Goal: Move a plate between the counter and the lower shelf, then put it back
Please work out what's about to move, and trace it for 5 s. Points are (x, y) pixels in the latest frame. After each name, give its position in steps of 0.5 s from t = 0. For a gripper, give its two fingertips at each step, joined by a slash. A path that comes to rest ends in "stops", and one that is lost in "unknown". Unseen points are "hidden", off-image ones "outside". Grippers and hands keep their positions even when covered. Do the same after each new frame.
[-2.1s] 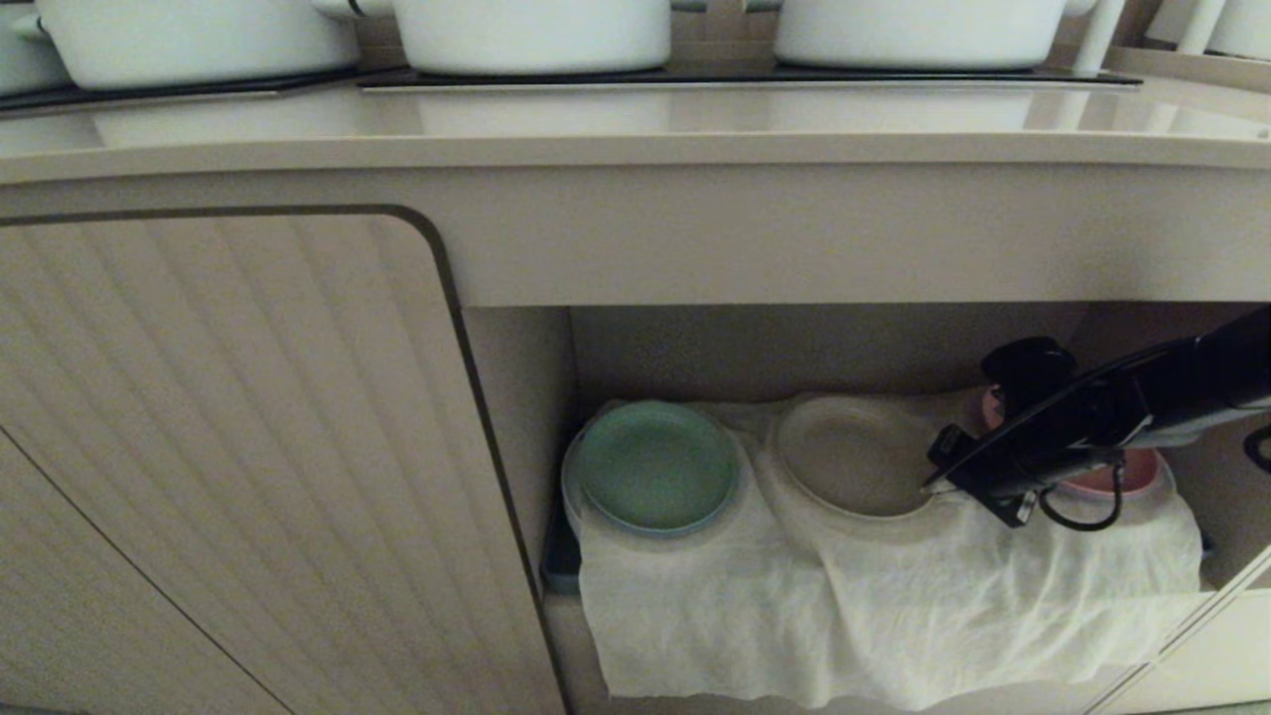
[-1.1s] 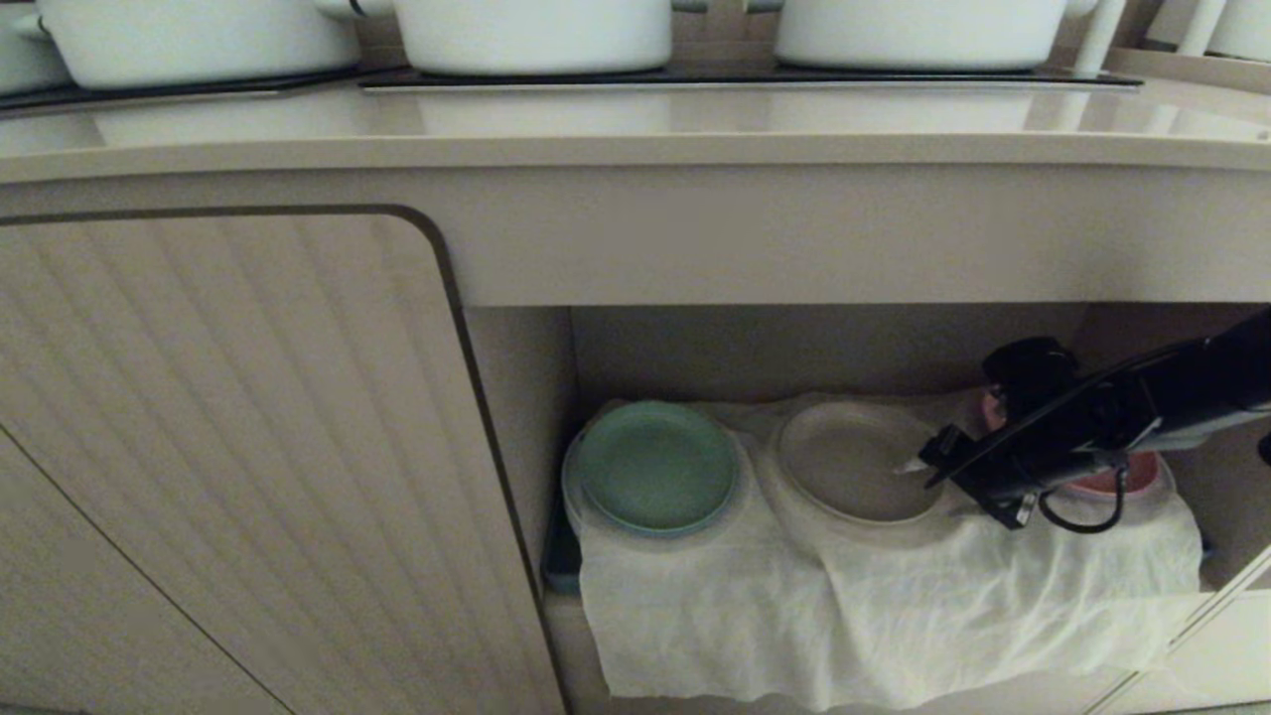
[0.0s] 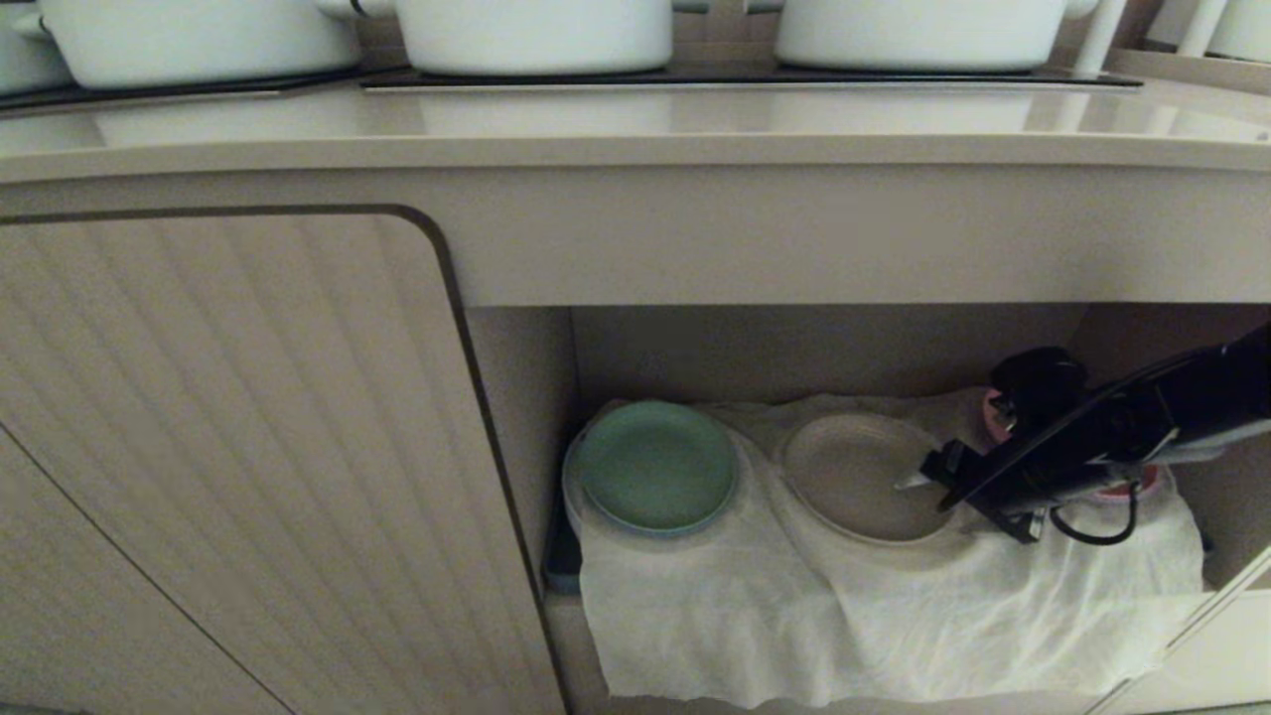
robot's right gripper: (912, 496)/(980, 545) (907, 482)/(974, 532) (907, 477)/(976, 531) (920, 491)/(994, 544) (925, 500)/(1002, 552) (925, 490)/(1002, 541) (922, 476)/(1000, 527) (927, 475)/(1007, 528) (939, 484)/(1026, 541) (964, 532)/(1064, 585) (1018, 627)/(1115, 660)

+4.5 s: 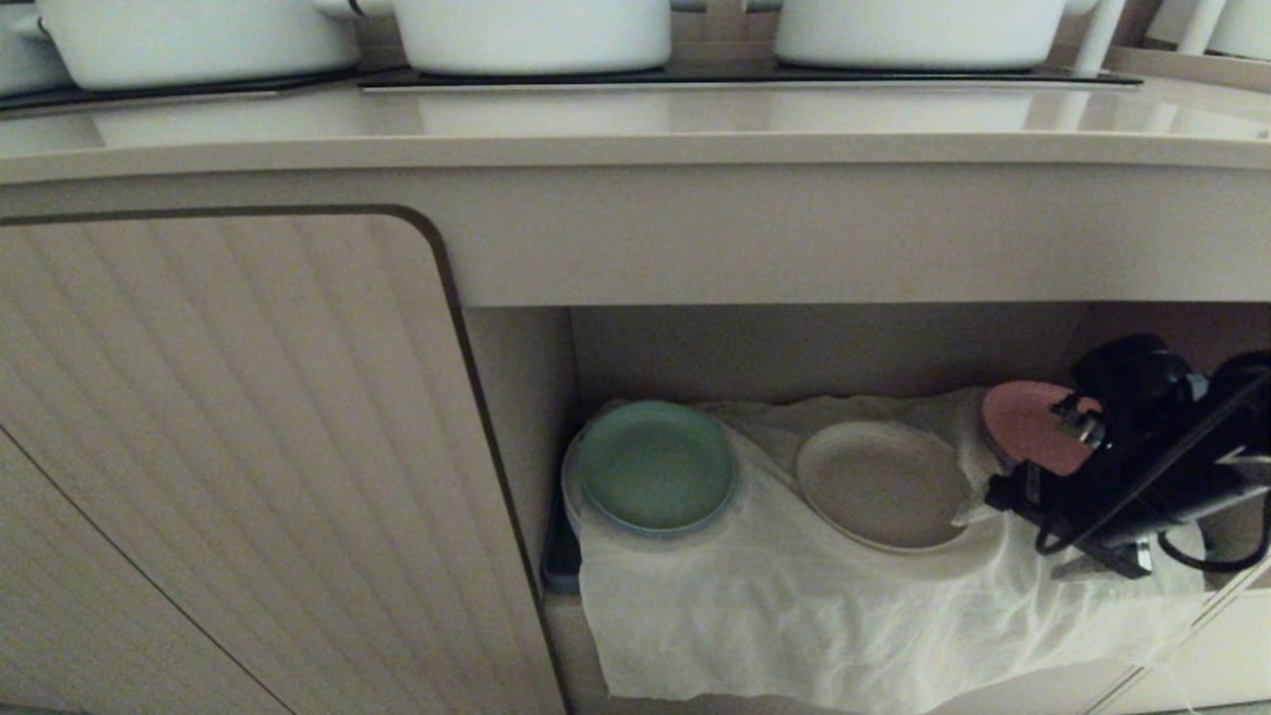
robot's right gripper: (961, 525)/(1061, 580) (1013, 623)/(1116, 659) (1087, 664)/(1105, 669) (1114, 633)/(1119, 634) (1163, 614)/(1167, 615) (1238, 600)/(1243, 600) outside outside stops

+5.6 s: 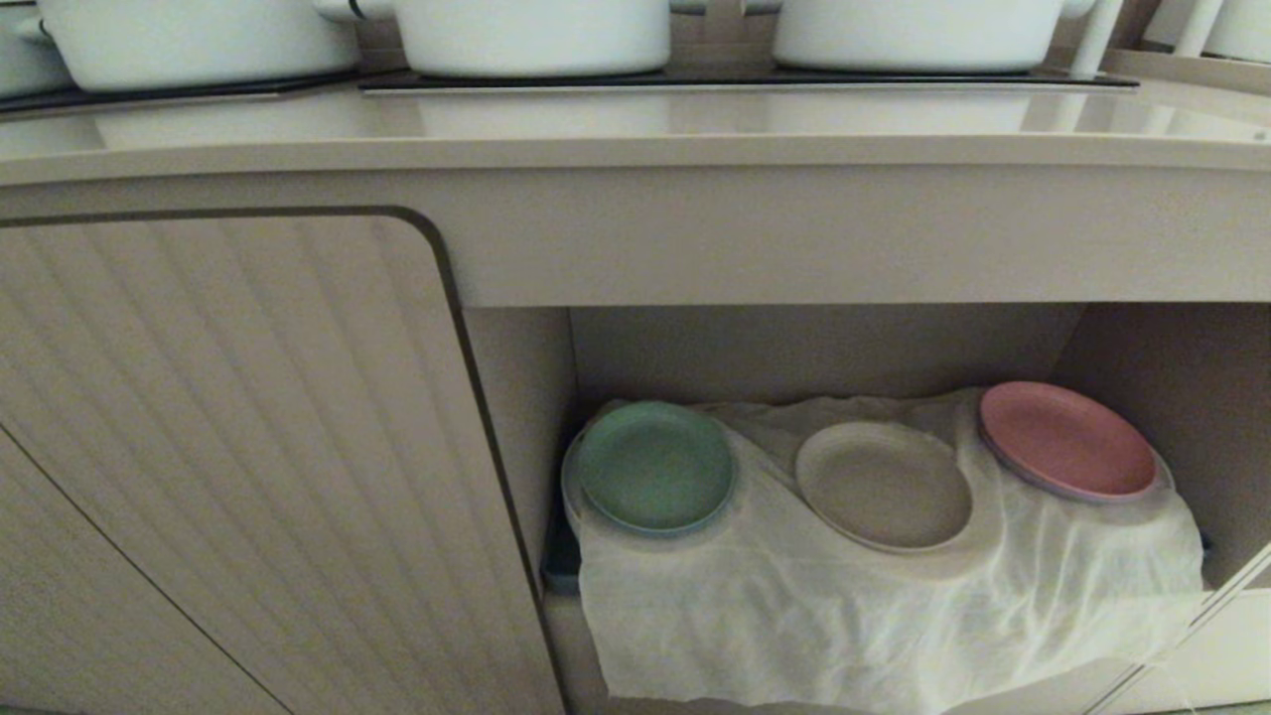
robot's right gripper: outside outside (1117, 607)/(1120, 606) (1055, 636)/(1059, 636) (1024, 618)/(1028, 619) (1016, 601)/(1020, 602) (1020, 562)/(1023, 564) (994, 528)/(996, 530) (969, 509)/(971, 509) (953, 507)/(972, 513) (922, 498)/(974, 509)

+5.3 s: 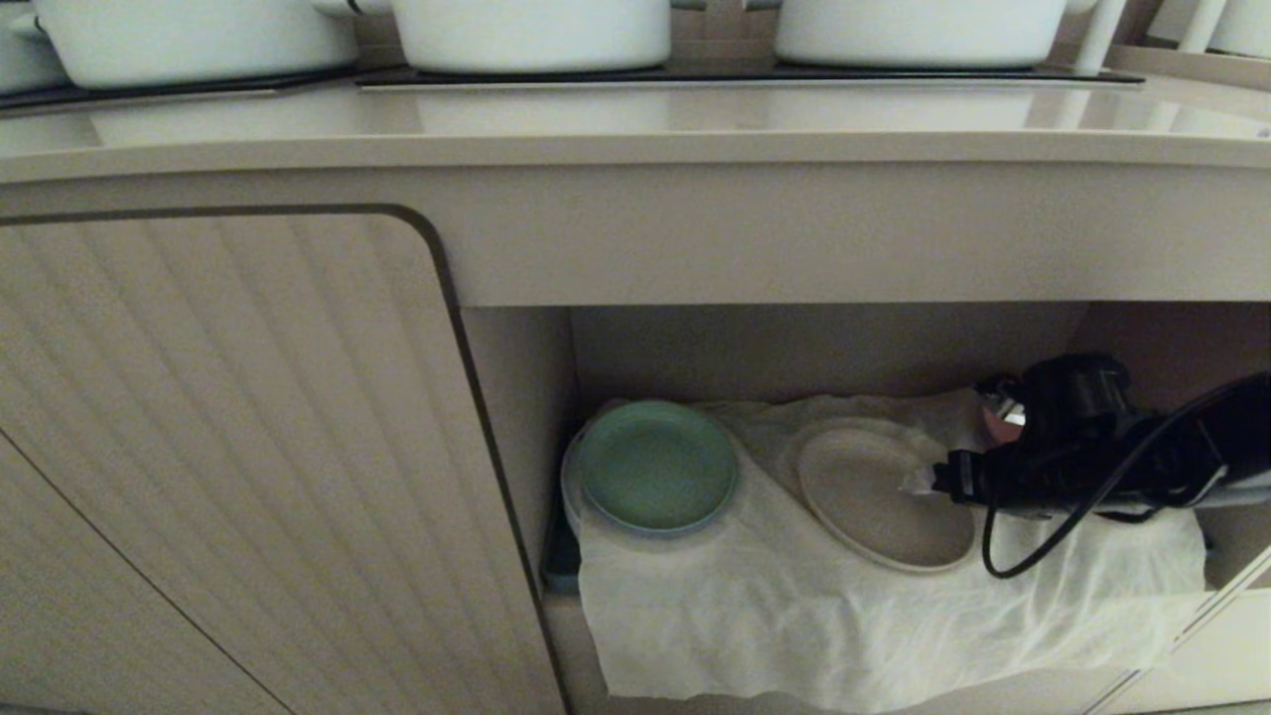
beige plate: (890, 498) (892, 506) (892, 506) (892, 506) (892, 506) (892, 506) (892, 506) (889, 506) (879, 504) (869, 503) (861, 504)
robot's right gripper: (906, 491)/(968, 503) (905, 476)/(973, 493) (916, 475)/(989, 494) (914, 482)/(988, 500) (900, 488)/(975, 504) (893, 482)/(968, 498) (892, 478)/(966, 494) (891, 480)/(965, 496) (911, 486)/(947, 494) (929, 491)/(932, 492) (934, 501)/(936, 501)

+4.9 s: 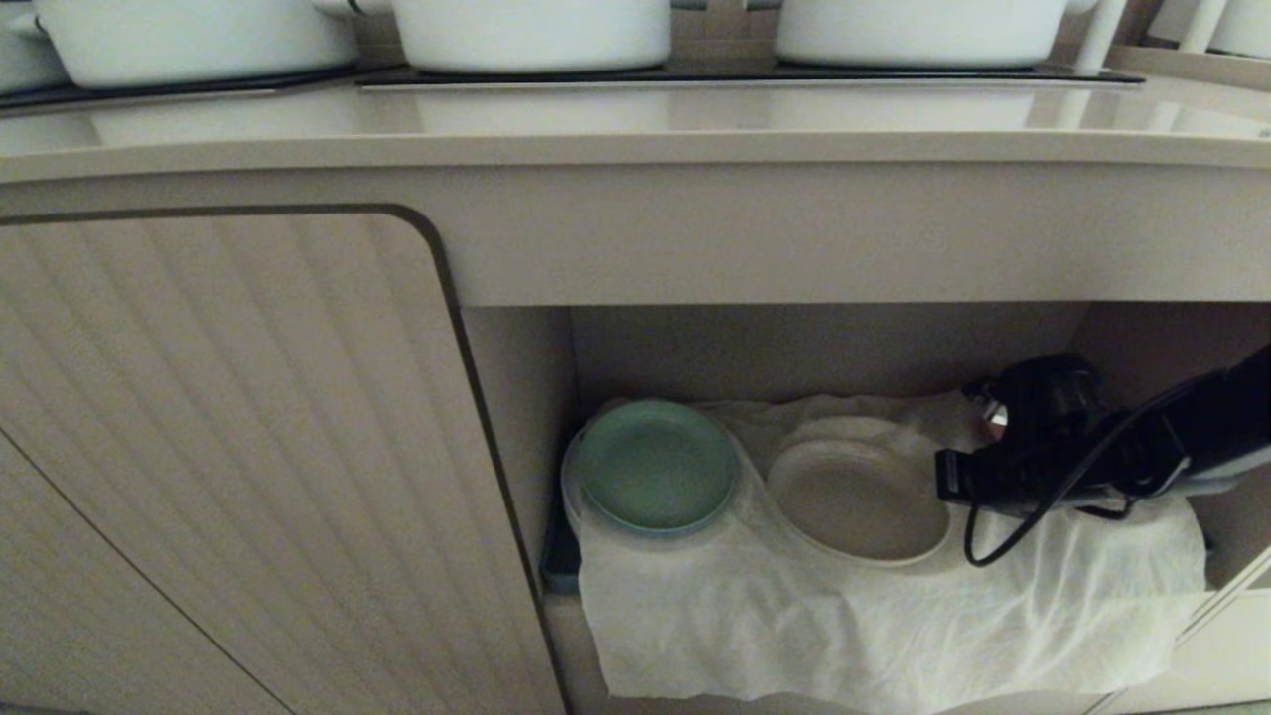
beige plate: (860, 503) (867, 513) (874, 515) (885, 519) (900, 528) (918, 543) (945, 576) (971, 630) (986, 664) (992, 699) (994, 706)
robot's right gripper: (932, 498)/(935, 498) (943, 515)/(945, 515) (951, 511)/(953, 512) (963, 516)/(966, 517) (985, 529)/(988, 530) (1010, 540)/(1013, 541) (1041, 570)/(1044, 571) (1074, 623)/(1077, 624) (1090, 658)/(1093, 659) (1111, 709)/(1114, 710) outside

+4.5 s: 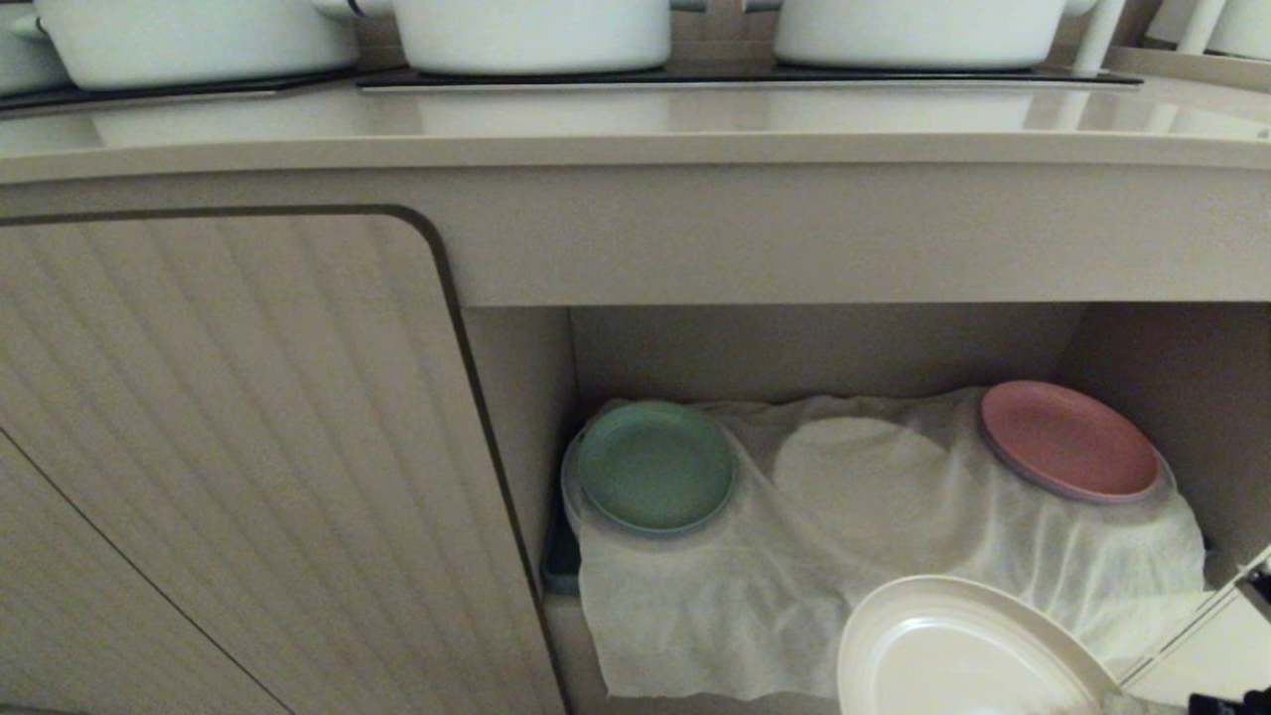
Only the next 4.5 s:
robot's right gripper: (1113, 713)/(1117, 713) outside outside outside outside outside stops

